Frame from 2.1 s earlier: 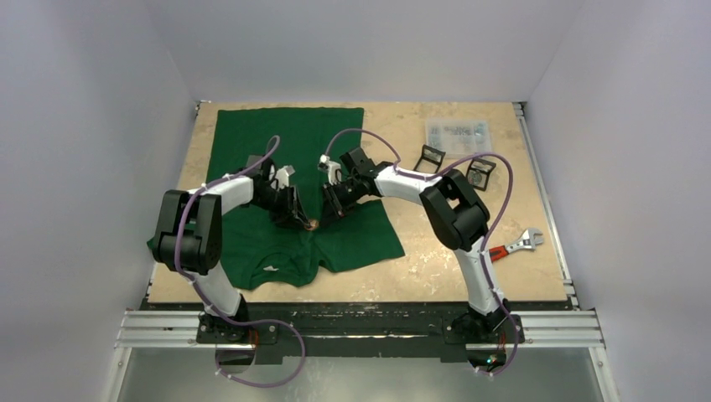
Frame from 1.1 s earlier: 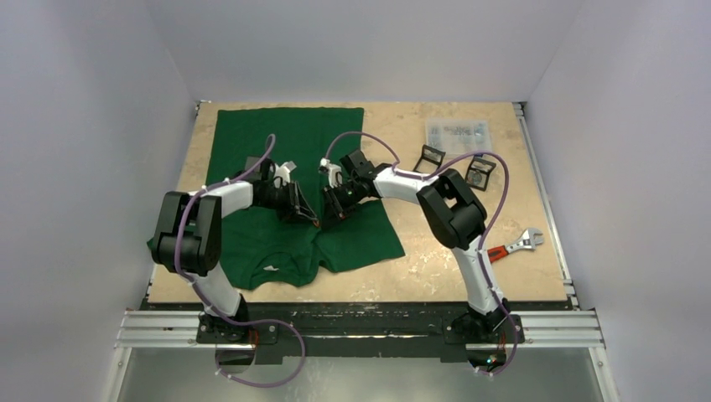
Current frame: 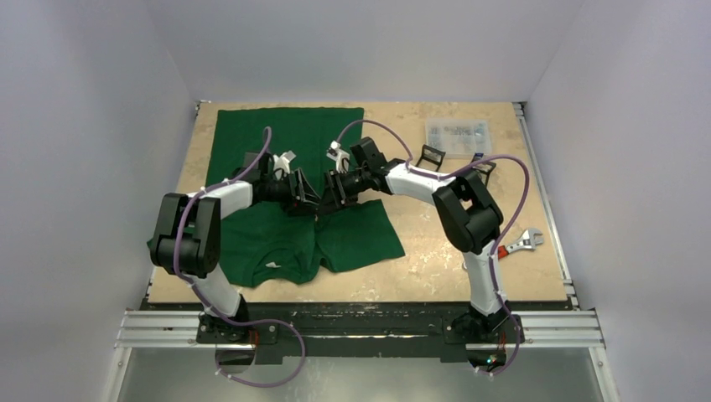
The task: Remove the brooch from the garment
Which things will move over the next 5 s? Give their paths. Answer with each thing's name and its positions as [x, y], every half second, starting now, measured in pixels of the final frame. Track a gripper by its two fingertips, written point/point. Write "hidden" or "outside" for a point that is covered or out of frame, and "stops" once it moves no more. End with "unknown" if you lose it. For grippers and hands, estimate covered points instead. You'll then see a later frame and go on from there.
robot's left gripper: [318, 212]/[325, 206] [318, 213]/[325, 207] [319, 213]/[325, 207] [324, 214]/[329, 210] [328, 221]/[332, 217] [301, 215]/[308, 206] [309, 226]/[315, 220] [326, 218]/[331, 214] [330, 222]/[336, 217] [328, 205]/[334, 200] [313, 212]/[318, 208]
robot's right gripper: [317, 215]/[325, 214] [317, 219]/[324, 219] [318, 221]/[323, 222] [324, 225]/[329, 225] [343, 221]/[348, 222] [335, 225]/[339, 225] [333, 227]/[336, 227] [341, 215]/[347, 215] [341, 213]/[347, 214] [337, 214]/[343, 215] [327, 218]/[332, 218]

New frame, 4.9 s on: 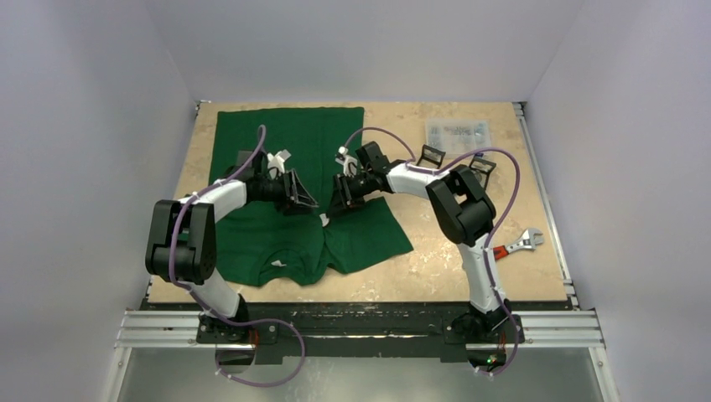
robot's right gripper: [327, 216]/[332, 217] [324, 219]/[328, 219] [324, 220]/[325, 220] [327, 225]/[327, 225] [326, 220]/[326, 220] [324, 221]/[326, 221] [322, 219]/[322, 219] [320, 218]/[320, 218] stops

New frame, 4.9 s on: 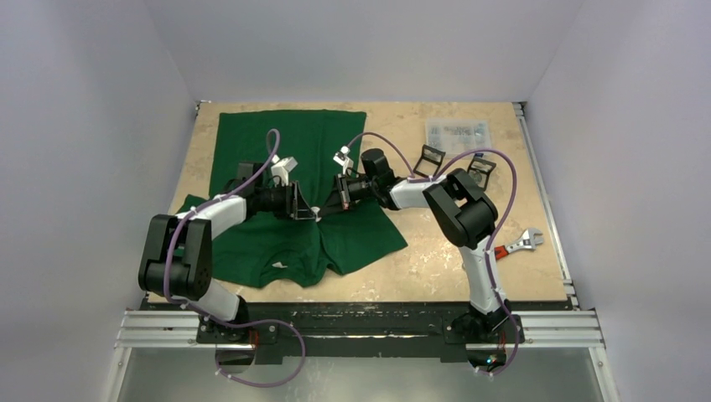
small round brooch: [317, 214] [315, 214] [315, 215] [315, 217] [315, 218] [317, 218] [316, 220] [319, 218] [324, 206] [330, 194] [330, 195]
robot's left gripper: [311, 217]/[316, 217] [311, 218]/[315, 218] [310, 220]/[315, 219] [306, 217]/[314, 215] [307, 224]/[312, 222] [311, 224]/[311, 224] [312, 220]/[312, 220] [312, 217]/[312, 217] [307, 225]/[310, 224] [304, 203]/[315, 206] [313, 194]/[318, 200]
robot's right gripper: [318, 216]/[318, 216] [316, 217]/[316, 217] [317, 219]/[317, 219] [317, 218]/[317, 218] [319, 219]/[319, 219] [319, 219]/[319, 219] [317, 222]/[317, 222] [322, 218]/[322, 218] [328, 205]/[328, 205] [335, 195]/[335, 195] [335, 197]/[335, 197]

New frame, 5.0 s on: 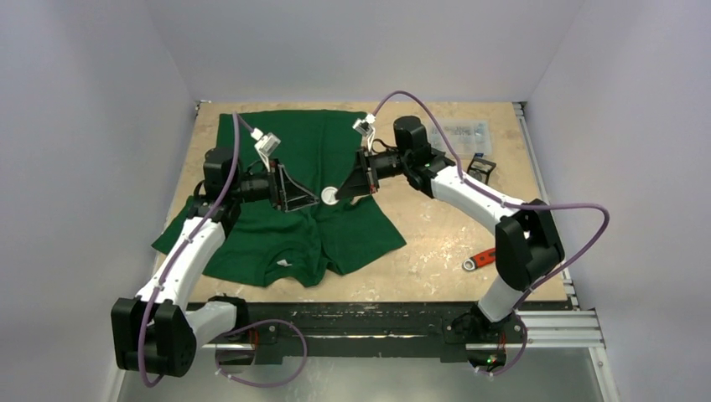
robot's right gripper: [335, 197]/[335, 197] [333, 205]/[333, 205] [333, 205]/[333, 205] [333, 205]/[333, 205] [340, 211]/[341, 202] [334, 197]/[336, 190] [330, 194]/[331, 191] stops

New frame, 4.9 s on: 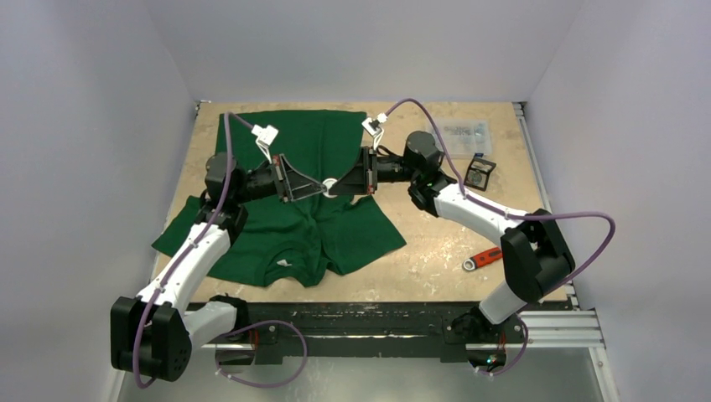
small round brooch: [331, 188] [331, 185] [328, 174] [327, 169] [328, 167] [328, 167] [328, 169] stops
robot's left gripper: [325, 188]/[325, 188] [325, 185]/[325, 185] [323, 175]/[323, 175] [321, 169]/[321, 169] [322, 167]/[322, 167] [322, 168]/[322, 168] [321, 171]/[322, 174] [324, 178]/[326, 185] [328, 174]/[329, 179] stops
robot's right gripper: [331, 190]/[331, 190] [331, 188]/[331, 188] [337, 176]/[337, 177] [340, 170]/[342, 170] [334, 173]/[335, 172] [333, 170]/[333, 170] [333, 172]/[333, 172] stops

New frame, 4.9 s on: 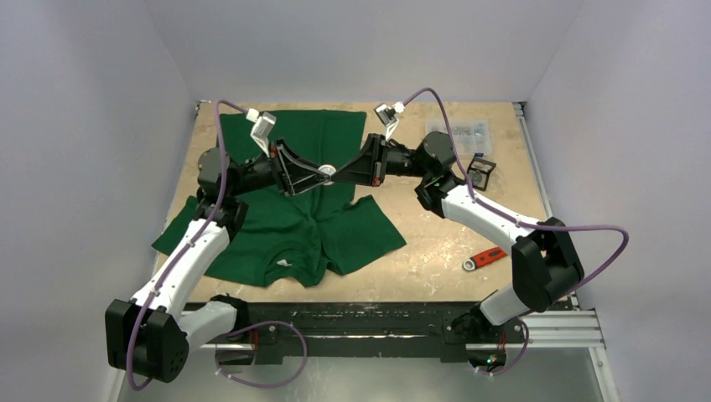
small round brooch: [327, 174] [327, 174] [327, 176] [328, 177] [328, 178] [328, 180] [329, 180] [333, 179] [334, 180] [339, 180] [349, 181]

